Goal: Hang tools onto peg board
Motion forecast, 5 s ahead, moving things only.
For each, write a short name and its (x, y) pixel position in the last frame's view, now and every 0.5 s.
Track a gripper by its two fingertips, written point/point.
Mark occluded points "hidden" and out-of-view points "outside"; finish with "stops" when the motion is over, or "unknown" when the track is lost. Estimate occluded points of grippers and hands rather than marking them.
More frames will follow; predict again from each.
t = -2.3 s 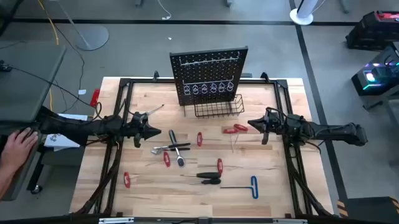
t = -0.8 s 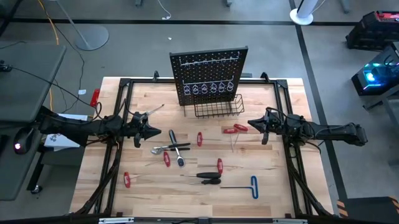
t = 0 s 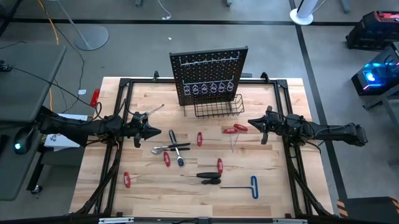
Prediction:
ratchet wrench: (176, 148) (176, 148) (176, 148) (176, 148) (176, 148) (176, 148) (176, 148) (176, 148) (181, 149) (184, 137) (186, 121)
robot's left gripper: (161, 133)/(161, 133) (161, 133)/(161, 133) (161, 133)/(161, 133) (161, 130)/(161, 130) (161, 121)/(161, 121) (160, 137)/(162, 139) (165, 137)/(172, 137) (170, 140)/(177, 139) (183, 139)/(185, 139) (179, 117)/(180, 117) (177, 100)/(177, 99)
robot's right gripper: (247, 121)/(247, 121) (271, 95)/(271, 95) (249, 113)/(249, 113) (229, 110)/(229, 110) (227, 106)/(227, 106) (232, 123)/(232, 121) (232, 128)/(233, 125) (232, 126)/(232, 124) (232, 126)/(232, 124) (233, 129)/(233, 126) (221, 123)/(221, 122)

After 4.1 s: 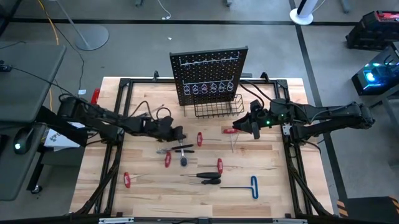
ratchet wrench: (182, 149) (184, 134) (186, 118) (188, 106) (190, 110) (192, 110) (197, 115) (203, 121) (209, 128) (206, 127) (211, 124)
robot's left gripper: (183, 138)/(185, 137) (176, 111)/(177, 111) (178, 99)/(178, 98) (182, 97)/(182, 95) (185, 99)/(184, 98) (187, 99)/(186, 97) (201, 112)/(202, 111) (201, 111)/(202, 110) (211, 117)/(212, 116) (207, 116)/(208, 115) (195, 125)/(200, 124)
robot's right gripper: (232, 127)/(232, 124) (233, 129)/(233, 126) (216, 123)/(216, 122) (208, 117)/(207, 118) (208, 114)/(208, 115) (208, 116)/(208, 116) (207, 127)/(207, 127) (207, 129)/(208, 129) (202, 135)/(203, 134) (203, 131)/(203, 131) (219, 136)/(220, 136)

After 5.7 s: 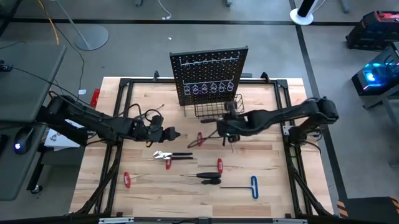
ratchet wrench: (221, 120) (217, 110) stops
black-handled pliers: (173, 156) (173, 156) (173, 156) (173, 156) (173, 156) (173, 156) (173, 156) (184, 139) (198, 118) (218, 111) (217, 106)
robot's left gripper: (173, 135)/(179, 135) (173, 135)/(179, 134) (173, 135)/(179, 134) (173, 136)/(179, 136) (163, 154)/(166, 160) (160, 148)/(160, 157) (164, 151)/(163, 160) (158, 150)/(158, 152) (194, 125)/(195, 127) (212, 114)/(212, 116) (210, 105)/(211, 107)
robot's right gripper: (224, 117)/(224, 116) (219, 108)/(219, 107) (219, 110)/(218, 108) (220, 112)/(219, 105) (223, 126)/(225, 118) (223, 126)/(226, 119) (223, 126)/(226, 119) (227, 125)/(230, 117) (230, 122)/(233, 114) (239, 118)/(243, 111) (242, 115)/(246, 108)

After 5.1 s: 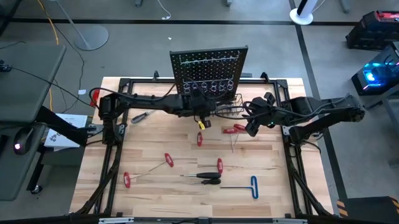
black-handled pliers: (216, 105) (219, 113) (216, 115) (216, 116) (217, 112) (217, 108) (216, 110) stops
robot's left gripper: (210, 107)/(211, 109) (210, 118)/(211, 120) (211, 118)/(211, 120) (210, 119)/(210, 122) (188, 119)/(190, 127) (176, 117)/(180, 124) (175, 116)/(180, 123) (174, 117)/(179, 123) (172, 131)/(176, 139) (180, 151)/(180, 159) (198, 166)/(196, 177)
robot's right gripper: (242, 115)/(247, 108) (237, 120)/(240, 112) (221, 124)/(220, 116) (220, 120)/(219, 119) (224, 115)/(224, 114) (220, 104)/(220, 103) (218, 107)/(218, 100) (231, 108)/(230, 100) (240, 120)/(244, 112) (238, 135)/(242, 128) (239, 142)/(242, 133)

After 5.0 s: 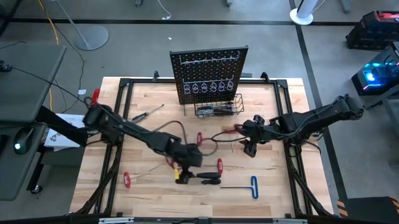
blue T-handle hex key: (244, 187) (244, 187) (244, 187) (244, 187) (245, 182) (245, 170) (240, 167) (240, 168) (240, 169) (233, 157) (223, 141)
robot's left gripper: (198, 166)/(196, 177) (187, 164)/(186, 176) (191, 168)/(192, 179) (190, 167)/(193, 178) (188, 165)/(190, 176) (184, 135)/(189, 146) (192, 138)/(196, 150) (194, 143)/(198, 154) (194, 143)/(198, 154) (187, 127)/(191, 139) (191, 129)/(195, 140)
robot's right gripper: (239, 142)/(242, 133) (248, 161)/(249, 153) (249, 191)/(250, 182) (248, 190)/(247, 183) (249, 188)/(249, 188) (245, 164)/(245, 164) (242, 161)/(242, 161) (235, 177)/(235, 167) (227, 172)/(227, 163) (232, 161)/(232, 161) (214, 131)/(214, 131)

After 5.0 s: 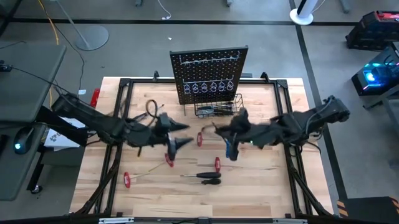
blue T-handle hex key: (223, 141) (218, 159) (224, 167) (210, 156) (203, 146) (204, 147) (204, 147) (196, 154) (193, 123) (191, 82) (197, 77)
robot's left gripper: (191, 129)/(195, 140) (199, 142)/(199, 153) (190, 128)/(190, 143) (195, 142)/(191, 148) (204, 142)/(201, 147) (210, 146)/(206, 148) (207, 145)/(207, 145) (199, 151)/(199, 151) (199, 122)/(199, 122) (197, 80)/(197, 80) (198, 76)/(198, 76)
robot's right gripper: (214, 131)/(214, 131) (209, 151)/(209, 151) (218, 166)/(218, 166) (197, 135)/(197, 135) (197, 134)/(197, 134) (197, 133)/(197, 133) (197, 133)/(197, 133) (201, 129)/(201, 130) (231, 99)/(230, 99) (240, 105)/(240, 104) (239, 108)/(240, 106)

